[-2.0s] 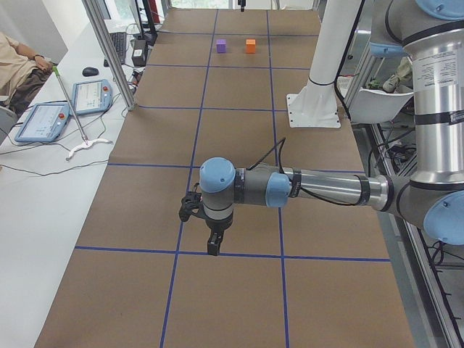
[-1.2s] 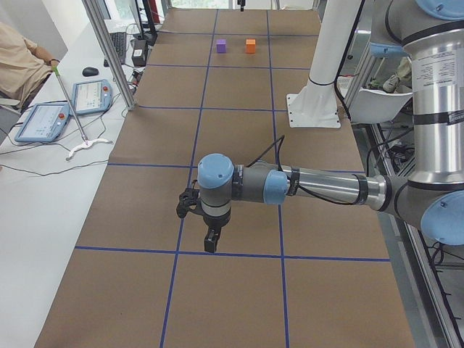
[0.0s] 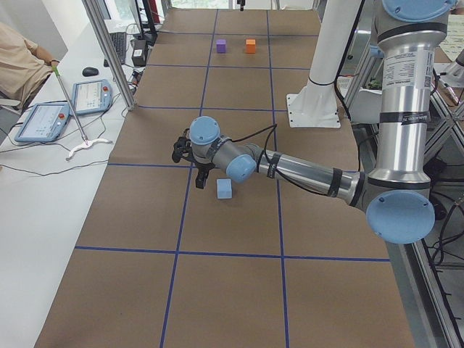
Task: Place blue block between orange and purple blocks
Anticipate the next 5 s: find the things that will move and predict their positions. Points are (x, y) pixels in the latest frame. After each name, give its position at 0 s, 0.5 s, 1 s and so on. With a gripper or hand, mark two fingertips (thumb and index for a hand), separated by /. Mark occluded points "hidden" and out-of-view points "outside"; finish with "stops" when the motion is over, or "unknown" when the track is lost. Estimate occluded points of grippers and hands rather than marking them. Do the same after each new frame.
light blue block: (225, 189) (225, 189) (225, 189) (225, 189) (224, 186) (224, 154) (223, 111) (225, 86) (223, 91) (221, 101) (220, 104)
human hand on the left: (55, 62)/(57, 66) (37, 47)/(40, 50) (43, 51)/(47, 55) (55, 62)/(57, 66) stops
robot's left gripper: (202, 185)/(209, 165) (211, 191)/(215, 172) (223, 191)/(224, 173) (225, 197)/(226, 181) (224, 192)/(225, 180) (217, 163)/(219, 153) (218, 111)/(220, 103) (227, 88)/(227, 81) (221, 96)/(222, 90) (221, 106)/(222, 99) (214, 100)/(216, 89)

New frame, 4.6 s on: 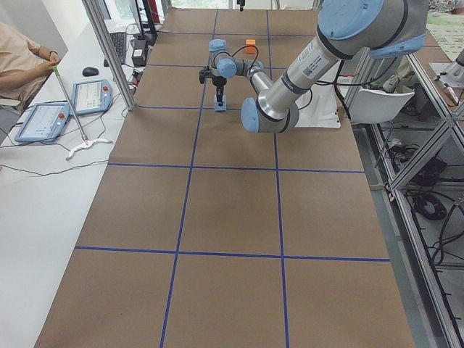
light blue block: (220, 104) (220, 104) (220, 104) (220, 104) (220, 104) (220, 104) (220, 104) (220, 104) (220, 104) (219, 86) (217, 65)
robot's left gripper: (221, 107)/(222, 98) (210, 97)/(212, 86) (184, 106)/(188, 93) (171, 143)/(176, 130) (169, 187)/(180, 171) (182, 236)/(194, 214) (193, 251)/(204, 227) (196, 253)/(207, 229) (196, 253)/(207, 229) (197, 254)/(207, 230) (201, 256)/(211, 232)
robot's right gripper: (242, 11)/(239, 5) (237, 8)/(233, 2) (229, 6)/outside (220, 5)/(215, 1) (213, 27)/(210, 23) (213, 65)/(212, 57) (217, 94)/(216, 84) (220, 103)/(219, 93) (223, 106)/(223, 96) (221, 103)/(221, 97) (216, 76)/(216, 70)

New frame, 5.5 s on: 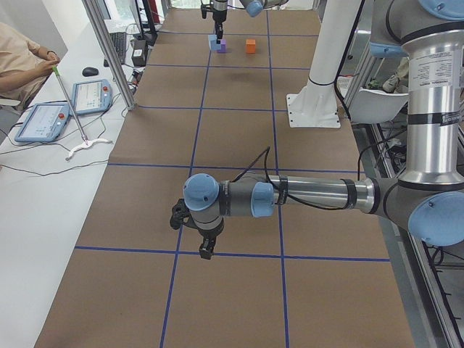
light blue block: (215, 42) (225, 28) (230, 35) (234, 42) (236, 44) stops
robot's right gripper: (218, 45)/(217, 40) (229, 30)/(228, 24) (233, 35)/(234, 31) (237, 43)/(238, 39) (239, 47)/(240, 42) (239, 48)/(240, 40) (237, 42)/(238, 35) (235, 20)/(234, 13) (240, 4)/outside stops

